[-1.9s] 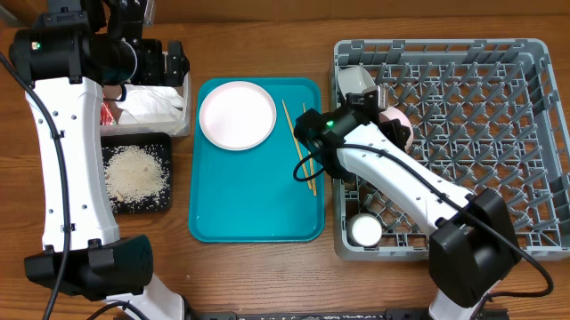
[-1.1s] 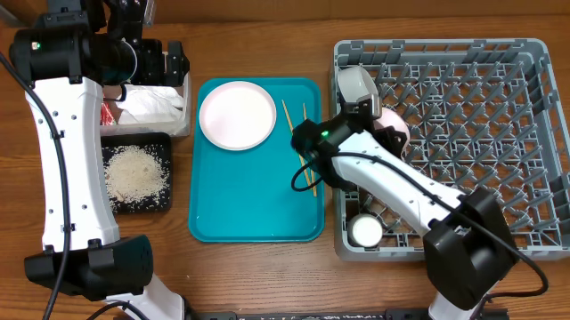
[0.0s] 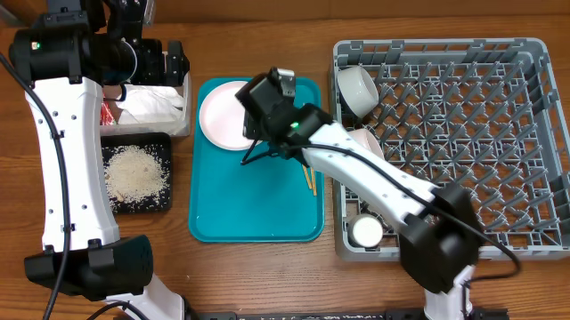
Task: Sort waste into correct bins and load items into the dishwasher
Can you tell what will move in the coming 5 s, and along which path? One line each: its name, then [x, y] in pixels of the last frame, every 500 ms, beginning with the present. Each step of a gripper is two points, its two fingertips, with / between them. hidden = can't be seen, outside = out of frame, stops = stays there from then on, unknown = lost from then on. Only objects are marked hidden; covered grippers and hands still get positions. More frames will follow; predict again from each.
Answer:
pink plate: [238, 116] [238, 119] [236, 137] [322, 86] [411, 62] [429, 92] [418, 132] [415, 146] stops
wooden chopstick: [297, 144] [297, 144] [297, 144] [297, 144] [297, 144] [297, 144] [297, 144] [297, 144] [297, 144] [294, 145] [302, 130]
robot's right gripper: [256, 121]/[282, 123] [263, 139]/[273, 143] [272, 149]/[272, 149] [354, 93]/[354, 93] [477, 72]/[477, 72] [443, 93]/[444, 93] [402, 97]/[447, 100] [316, 80]/[355, 76] [282, 146]/[305, 141] [287, 152]/[302, 149] [291, 153]/[291, 153]

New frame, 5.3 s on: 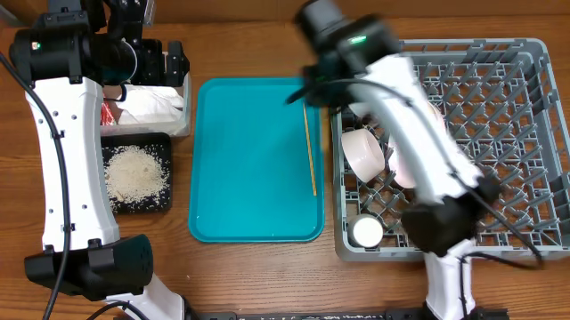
wooden chopstick: [323, 102] [377, 118] [388, 121] [388, 121] [388, 121] [388, 121] hidden [388, 121] stops
wooden chopstick: [309, 149] [309, 149] [309, 149] [309, 149] [300, 154] [300, 156] [302, 127] [381, 112] [391, 120] stops
robot's right gripper: [338, 97]/[338, 97] [403, 84]/[423, 85] [348, 87]/[368, 85] [299, 148]/[317, 142] [302, 158]/[302, 158] [302, 160]/[302, 160] [308, 127]/[308, 127] [391, 107]/[391, 107] [400, 106]/[421, 104] [394, 84]/[451, 90] [434, 93]/[501, 100]

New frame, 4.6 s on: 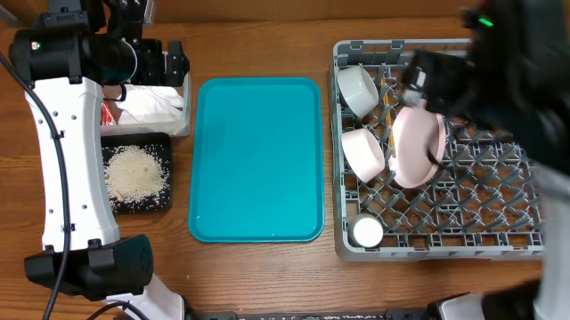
robot's left gripper: [140, 66]/[188, 66] [140, 66]/[188, 66] [140, 66]/[188, 66] [140, 66]/[188, 66] [140, 66]/[188, 66] [140, 66]/[188, 66] [130, 45]/[181, 48] [159, 124]/[209, 138] [166, 179]/[214, 189] [163, 183]/[212, 192] [163, 183]/[212, 192]
robot's right gripper: [413, 85]/[475, 96] [447, 84]/[515, 92] [448, 111]/[507, 113] [422, 172]/[471, 170] [415, 180]/[461, 178] stops

